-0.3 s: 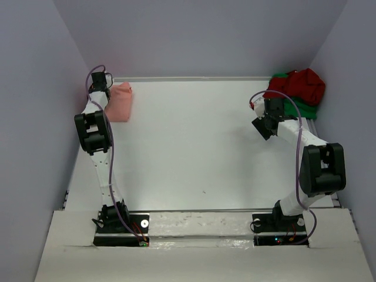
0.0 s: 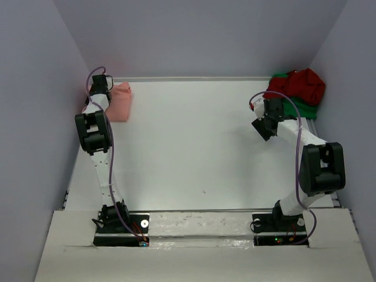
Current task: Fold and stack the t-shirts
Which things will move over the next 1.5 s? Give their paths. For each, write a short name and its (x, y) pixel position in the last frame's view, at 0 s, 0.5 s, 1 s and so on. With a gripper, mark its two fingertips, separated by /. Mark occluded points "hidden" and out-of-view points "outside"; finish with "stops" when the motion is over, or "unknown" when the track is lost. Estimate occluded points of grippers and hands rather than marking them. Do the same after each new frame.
robot's left gripper: (88, 104)/(96, 108) (77, 91)/(92, 96) (82, 86)/(102, 87) (103, 134)/(123, 138)
robot's right gripper: (269, 135)/(281, 126) (268, 135)/(280, 126) (260, 130)/(274, 121) (253, 146)/(269, 139)

